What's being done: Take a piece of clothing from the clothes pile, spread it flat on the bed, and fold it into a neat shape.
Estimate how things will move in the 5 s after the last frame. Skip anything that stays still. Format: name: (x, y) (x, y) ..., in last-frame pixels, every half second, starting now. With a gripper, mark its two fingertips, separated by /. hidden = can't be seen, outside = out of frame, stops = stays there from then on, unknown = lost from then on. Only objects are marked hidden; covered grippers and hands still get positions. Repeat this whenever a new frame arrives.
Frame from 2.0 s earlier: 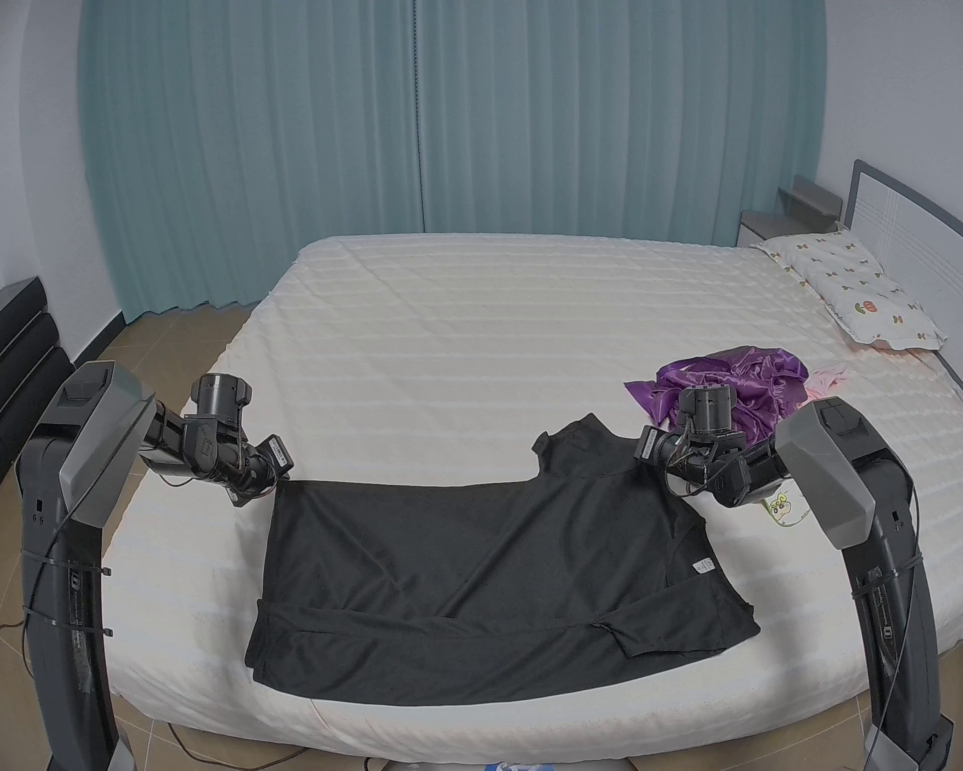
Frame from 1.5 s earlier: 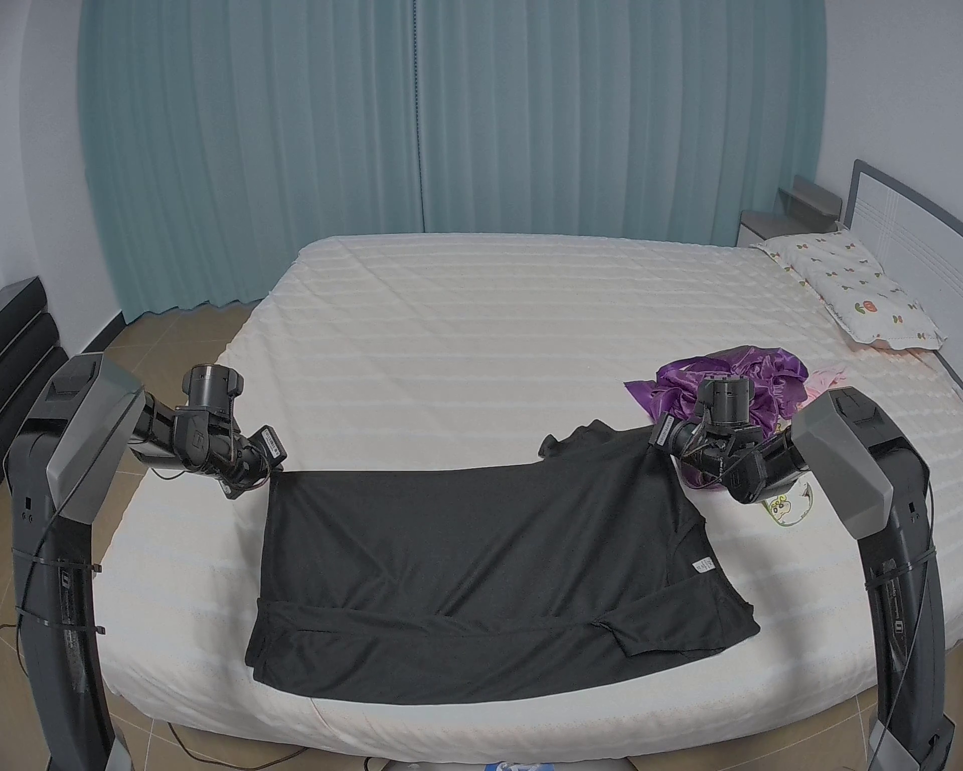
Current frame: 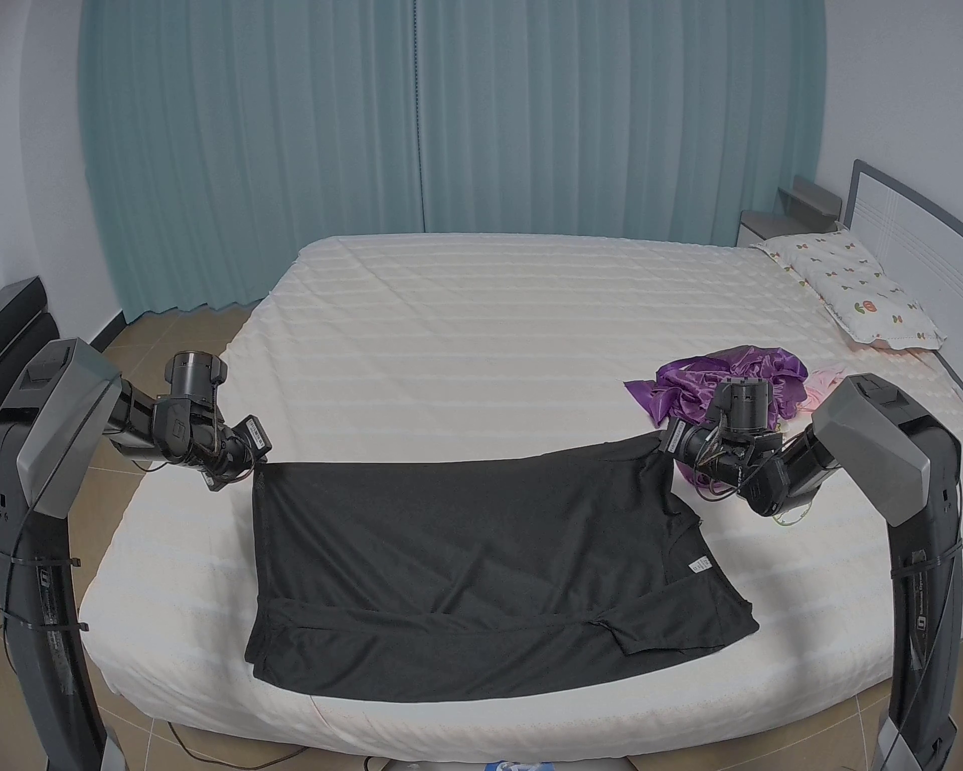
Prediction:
black T-shirt: (494, 569) (495, 575) (497, 586) (498, 596) (501, 607) (501, 614) stops
robot's left gripper: (261, 463)/(264, 460) (262, 476)/(265, 474) (262, 501)/(265, 499) (257, 523)/(260, 522) (250, 560)/(254, 559) (247, 582)/(251, 581) (249, 601)/(252, 600) (231, 621)/(283, 610) (220, 613)/(269, 581) (212, 609)/(258, 573) (212, 610)/(258, 575)
robot's right gripper: (668, 433)/(670, 434) (673, 452)/(675, 453) (676, 485)/(678, 486) (678, 500)/(681, 501) (685, 529)/(687, 530) (693, 541)/(696, 541) (697, 566)/(700, 567) (671, 549)/(718, 557) (639, 524)/(686, 538) (631, 540)/(675, 552) (668, 555)/(670, 555)

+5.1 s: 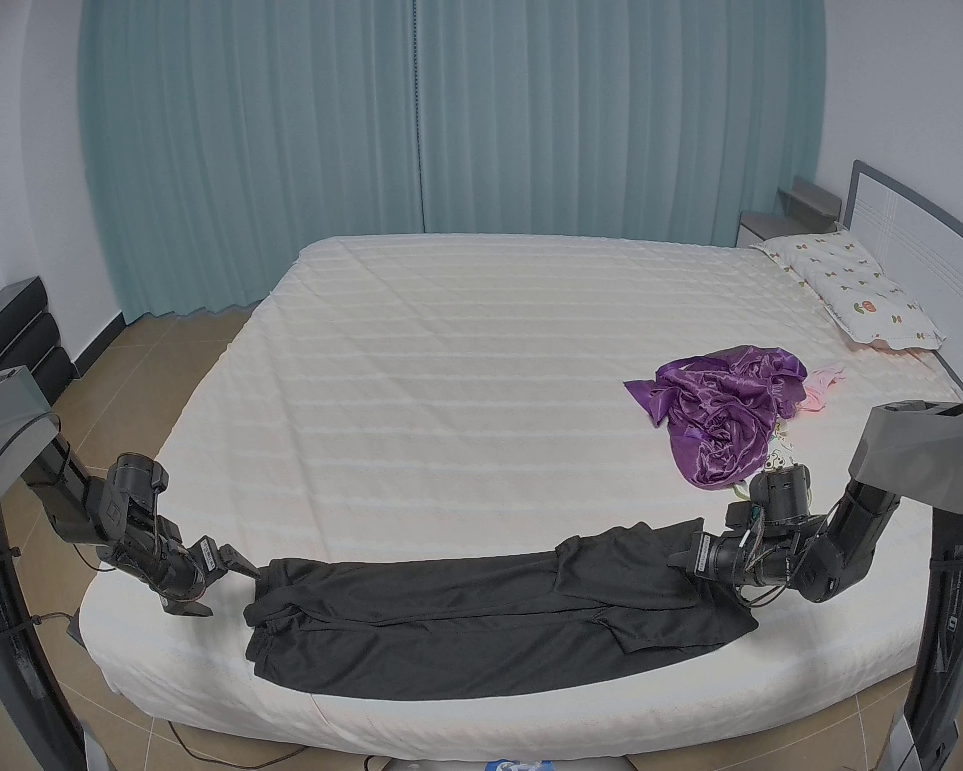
robot's left gripper: (212, 611)/(258, 575) (213, 613)/(259, 577) (214, 613)/(260, 575) (232, 621)/(282, 582) (242, 607)/(278, 576) (256, 578)/(258, 576) (256, 573)/(259, 570) (256, 571)/(259, 569) (252, 549)/(255, 546) (245, 596)/(287, 560) (242, 615)/(288, 581)
robot's right gripper: (674, 557)/(677, 558) (689, 572)/(693, 573) (673, 561)/(718, 585) (668, 571)/(713, 607) (665, 575)/(710, 611) (652, 575)/(697, 616) (649, 573)/(692, 616) (671, 590)/(674, 593) (675, 554)/(677, 557) stops

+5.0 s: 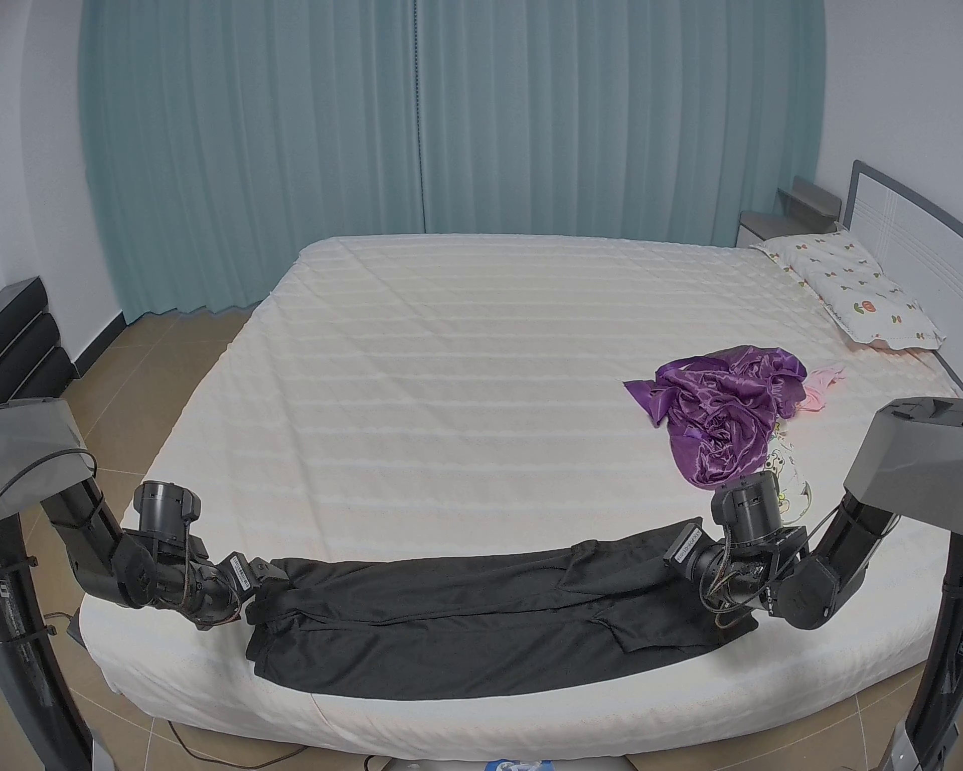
black T-shirt: (501, 620) (501, 620) (500, 619) (499, 596) (495, 577) (495, 568) (497, 577) (500, 595) (500, 603) (501, 611) (501, 614)
robot's left gripper: (242, 615)/(288, 581) (265, 599)/(268, 597) (256, 563)/(259, 561) (253, 508)/(255, 506) (246, 480)/(248, 477) (243, 469)/(246, 466) (245, 478)/(248, 475) (245, 523)/(248, 521) (247, 568)/(250, 566) (244, 585)/(247, 583) (246, 613)/(250, 612)
robot's right gripper: (671, 556)/(674, 559) (671, 556)/(673, 558) (674, 545)/(676, 548) (671, 455)/(673, 458) (669, 440)/(671, 442) (661, 417)/(663, 420) (656, 441)/(658, 443) (659, 479)/(661, 480) (667, 527)/(669, 528) (676, 538)/(679, 539) (676, 560)/(679, 561)

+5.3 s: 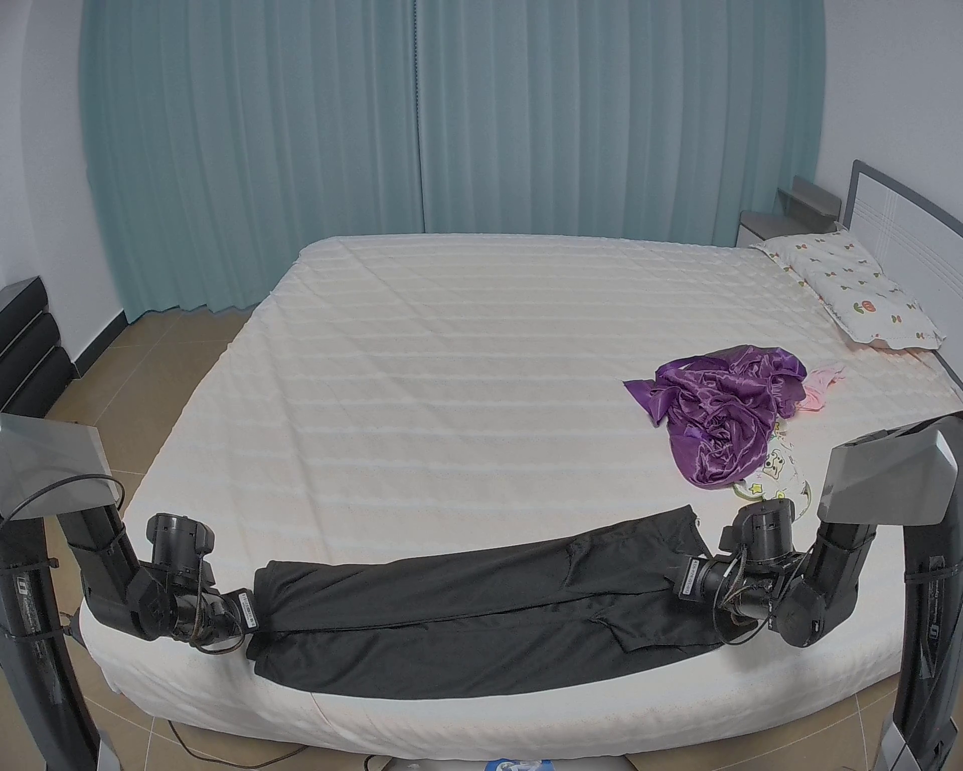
robot's left gripper: (248, 623)/(258, 620) (224, 630)/(274, 603) (228, 648)/(274, 621) (244, 662)/(298, 647) (267, 672)/(270, 671) (256, 679)/(259, 679) (211, 649)/(263, 625) (224, 558)/(268, 524) (250, 575)/(297, 545) (254, 581)/(294, 556) (263, 567)/(266, 565)
robot's right gripper: (666, 565)/(682, 568) (670, 539)/(716, 561) (689, 543)/(720, 584) (688, 556)/(719, 597) (690, 567)/(722, 607) (690, 574)/(723, 613) stops

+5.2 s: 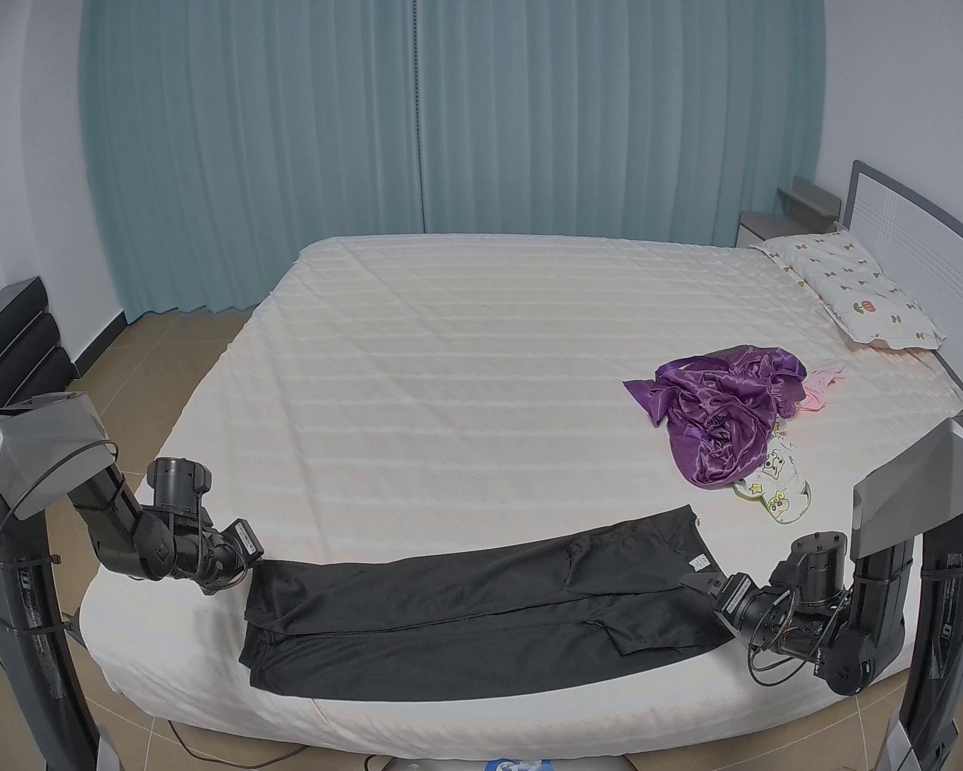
black T-shirt: (497, 617) (494, 615) (495, 614) (495, 614) (495, 614) (495, 614) (494, 614) (492, 607) (488, 594) stops
robot's left gripper: (257, 559)/(259, 557) (248, 547)/(251, 545) (246, 552)/(257, 542) (237, 570)/(277, 531) (242, 604)/(295, 588) (267, 610)/(299, 602) (268, 602)/(272, 601) (261, 593)/(265, 592) (263, 582)/(267, 580) (288, 572)/(293, 570) (315, 566)/(320, 563)

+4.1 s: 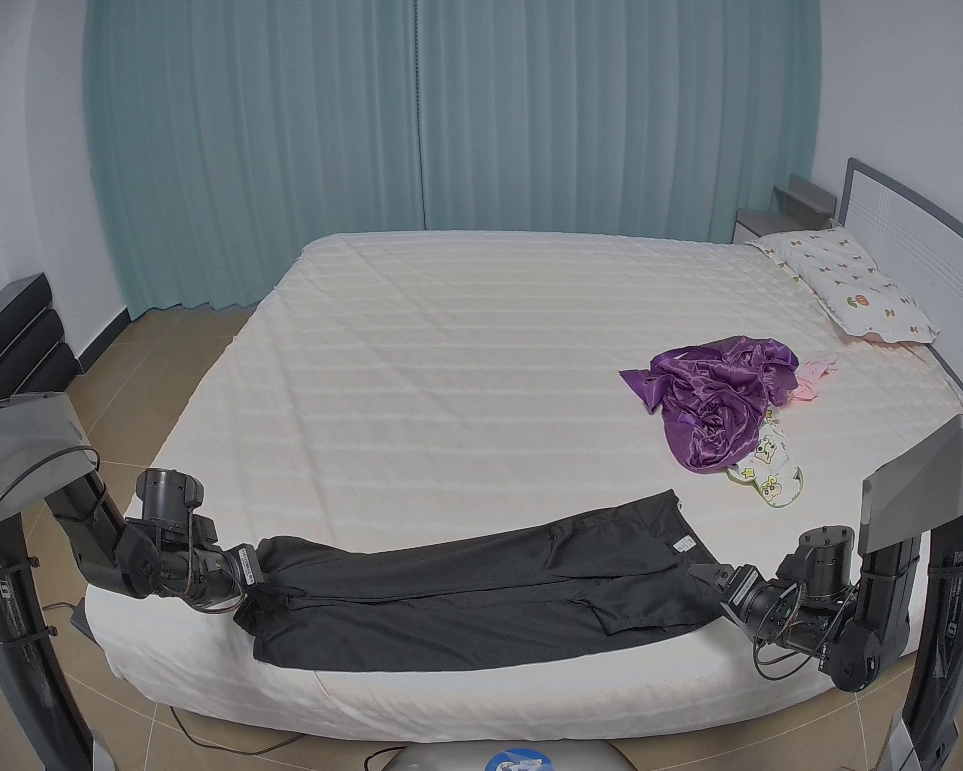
black T-shirt: (487, 592) (488, 592) (494, 590) (474, 588) (449, 585) (423, 585) (395, 587) (367, 588) stops
robot's left gripper: (265, 580)/(269, 578) (294, 571)/(298, 569) (317, 565)/(321, 562) (332, 563)/(337, 561) (357, 557)/(363, 555) (389, 545)/(394, 543) (412, 537)/(418, 534) (397, 547)/(459, 508) (323, 551)/(375, 498) (279, 575)/(319, 514) (277, 582)/(317, 522)
robot's right gripper: (693, 566)/(726, 607) (694, 566)/(726, 607) (693, 566)/(726, 607) (693, 566)/(726, 607) (692, 567)/(725, 607) (692, 568)/(724, 608) (691, 570)/(724, 609) (691, 570)/(723, 610) (682, 562)/(716, 600) (639, 557)/(683, 585) (604, 537)/(653, 560)

